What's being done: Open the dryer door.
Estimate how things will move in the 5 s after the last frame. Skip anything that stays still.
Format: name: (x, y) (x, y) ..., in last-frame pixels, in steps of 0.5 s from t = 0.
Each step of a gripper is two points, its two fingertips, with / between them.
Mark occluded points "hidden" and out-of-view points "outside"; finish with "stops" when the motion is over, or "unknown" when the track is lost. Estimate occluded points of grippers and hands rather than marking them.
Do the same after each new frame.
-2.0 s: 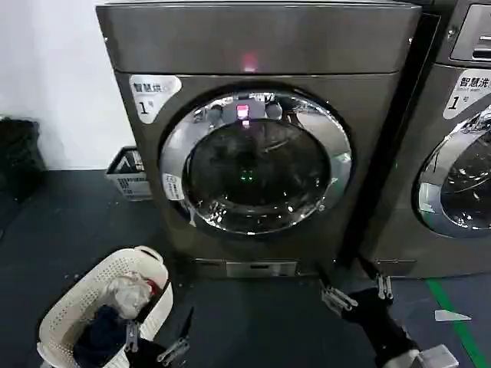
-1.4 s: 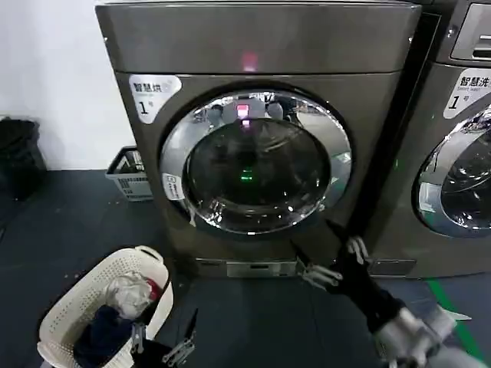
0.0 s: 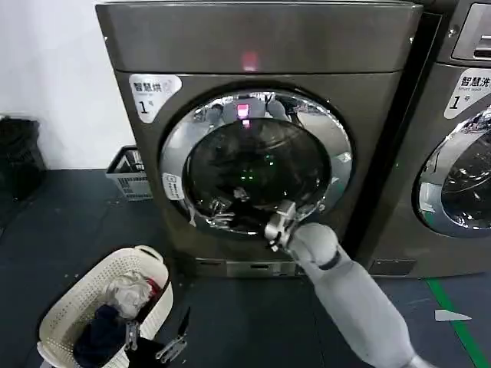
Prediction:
round glass dryer door with chrome rim: (255, 163) (255, 163) (255, 163) (255, 167) (256, 181) (259, 199) (264, 214) (265, 215) (277, 226) (316, 248) (372, 255)
robot's left gripper: (159, 288)/(192, 299) (160, 289)/(192, 299) (154, 284)/(187, 294) (132, 265)/(163, 269) (82, 245)/(112, 245) (87, 202)/(112, 205) (142, 181)/(162, 190) (194, 205)/(209, 222) (224, 226)/(237, 248) (264, 253)/(276, 281) (310, 263)/(322, 295)
robot's right gripper: (185, 198)/(204, 177) (171, 194)/(189, 175) (162, 199)/(179, 180) (161, 218)/(175, 197) (176, 263)/(180, 233) (216, 307)/(208, 271) (247, 304)/(239, 267) (301, 252)/(307, 220) (401, 190)/(431, 177) outside outside

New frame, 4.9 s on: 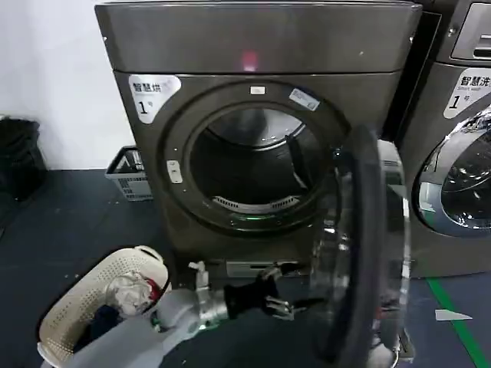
round glass dryer door with chrome rim: (362, 255) (410, 255) (437, 241) (441, 222) (440, 212) stops
robot's left gripper: (302, 261)/(314, 292) (340, 259)/(354, 290) (387, 246)/(403, 277) (410, 220)/(430, 251) (405, 213)/(426, 244) (367, 211)/(387, 244) (299, 214)/(316, 245) (219, 226)/(234, 254) (153, 249)/(163, 278) (107, 270)/(111, 301) (92, 270)/(94, 301)

